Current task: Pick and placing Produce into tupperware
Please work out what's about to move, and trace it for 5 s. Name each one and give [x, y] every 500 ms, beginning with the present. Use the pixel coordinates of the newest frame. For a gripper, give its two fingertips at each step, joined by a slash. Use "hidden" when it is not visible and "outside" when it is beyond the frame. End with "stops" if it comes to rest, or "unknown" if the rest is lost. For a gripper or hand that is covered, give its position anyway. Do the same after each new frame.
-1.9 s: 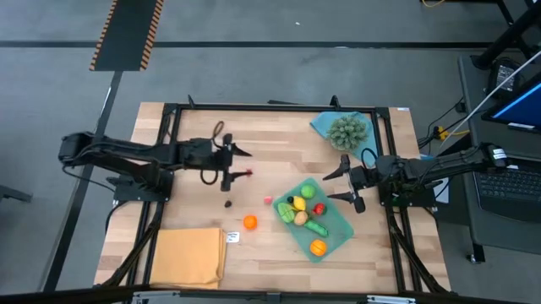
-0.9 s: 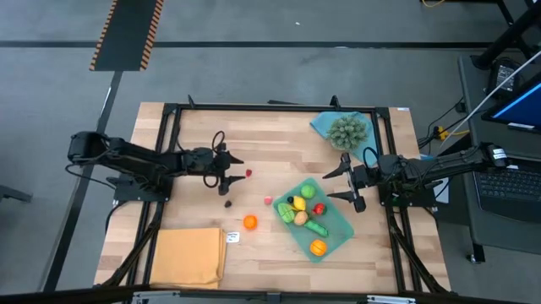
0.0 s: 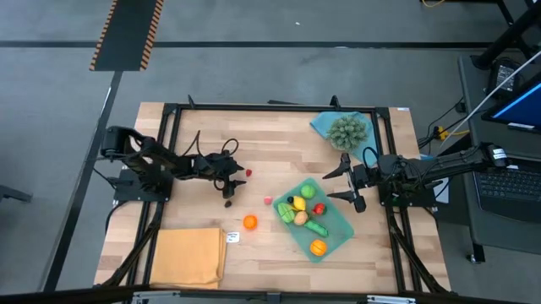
small red berry: [249, 172] [249, 172] [249, 172] [249, 172] [249, 171] [252, 173] [254, 171] [251, 177] [267, 185] [282, 193] [287, 198]
robot's left gripper: [245, 170]/[246, 182] [250, 167]/[253, 179] [250, 169]/[252, 178] [249, 170]/[251, 178] [250, 172]/[250, 176] [255, 172]/[256, 176] [257, 170]/[257, 174] [255, 176]/[253, 180] [267, 185]/[266, 190] [287, 194]/[284, 198] [289, 196]/[287, 200]

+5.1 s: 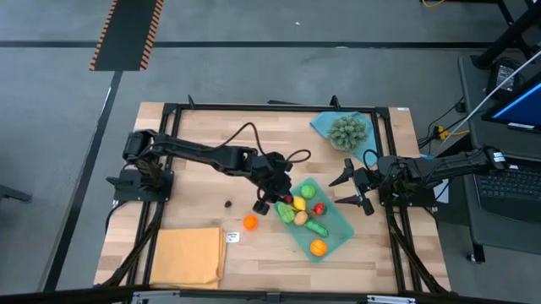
small red berry: [288, 199] [294, 200] [302, 203] [309, 204] [313, 202] stops
robot's left gripper: [290, 197]/[288, 202] [295, 198]/[293, 203] [305, 203]/[303, 207] [309, 204]/[307, 209] [307, 200]/[304, 205] [308, 197]/[305, 205] [304, 186]/[301, 194] [273, 170]/[271, 179] [245, 184]/[245, 193] [233, 194]/[234, 202] [227, 202]/[229, 209]
robot's right gripper: [335, 202]/[329, 187] [335, 202]/[329, 187] [335, 202]/[329, 187] [335, 202]/[329, 187] [335, 202]/[329, 187] [335, 202]/[329, 187] [335, 202]/[329, 187] [333, 201]/[328, 186] [324, 201]/[319, 185] [318, 202]/[313, 186] [317, 201]/[313, 186]

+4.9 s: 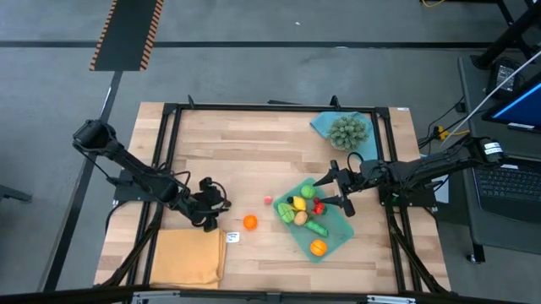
dark blackberry: [228, 203] [228, 203] [228, 203] [228, 203] [227, 203] [229, 202] [236, 197] [249, 182] [263, 170] [269, 165] [267, 161]
robot's left gripper: [228, 201]/[229, 209] [227, 201]/[229, 209] [227, 198]/[229, 206] [228, 200]/[230, 207] [228, 202]/[229, 206] [229, 202]/[230, 206] [237, 195]/[238, 199] [251, 181]/[251, 185] [264, 169]/[264, 173] [270, 163]/[270, 167] [269, 158]/[269, 162]
robot's right gripper: [317, 201]/[313, 186] [317, 201]/[313, 186] [317, 201]/[313, 186] [317, 201]/[313, 186] [317, 201]/[313, 186] [317, 201]/[313, 186] [317, 201]/[313, 186] [313, 184]/[312, 173] [298, 172]/[302, 164] [278, 165]/[283, 157] [264, 165]/[268, 158]

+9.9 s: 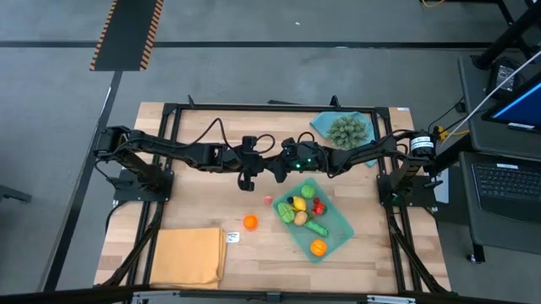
dark blackberry: [264, 164] [265, 162] [266, 160] [266, 159] [266, 159] [265, 161] [262, 163] [261, 168] [270, 162] [288, 172] [305, 187]
robot's left gripper: [266, 159]/[266, 163] [265, 155]/[265, 159] [265, 154]/[265, 158] [265, 154]/[265, 158] [265, 153]/[265, 158] [265, 151]/[265, 160] [260, 153]/[259, 163] [250, 149]/[250, 159] [245, 151]/[246, 161] [238, 155]/[239, 164] [239, 156]/[240, 166]
robot's right gripper: [261, 169]/[265, 164] [261, 167]/[265, 162] [262, 166]/[265, 163] [262, 166]/[265, 162] [262, 164]/[264, 162] [262, 165]/[264, 163] [262, 167]/[264, 164] [262, 169]/[263, 166] [271, 164]/[271, 160] [288, 172]/[288, 167] [306, 192]/[306, 187]

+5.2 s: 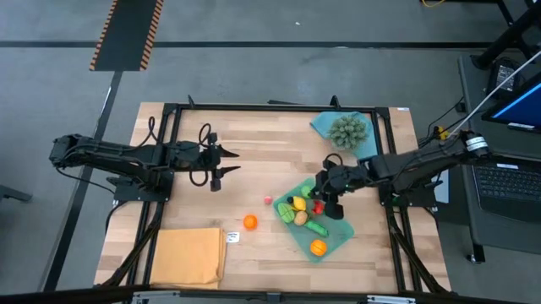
dark blackberry: [311, 194] [322, 205] [321, 218] hidden hidden hidden hidden hidden hidden hidden hidden
robot's left gripper: [240, 157]/[240, 166] [240, 157]/[240, 166] [240, 157]/[240, 166] [239, 157]/[240, 166] [239, 157]/[240, 166] [239, 157]/[240, 166] [237, 159]/[238, 168] [235, 161]/[236, 170] [245, 170]/[245, 179] [260, 185]/[259, 194] [260, 192]/[259, 200]
robot's right gripper: [312, 197]/[312, 192] [320, 206]/[320, 201] [328, 216]/[329, 212] [330, 222]/[332, 217] [329, 223]/[331, 216] [323, 220]/[325, 212] [303, 197]/[306, 188] [294, 198]/[296, 189] [297, 194]/[299, 185] stops

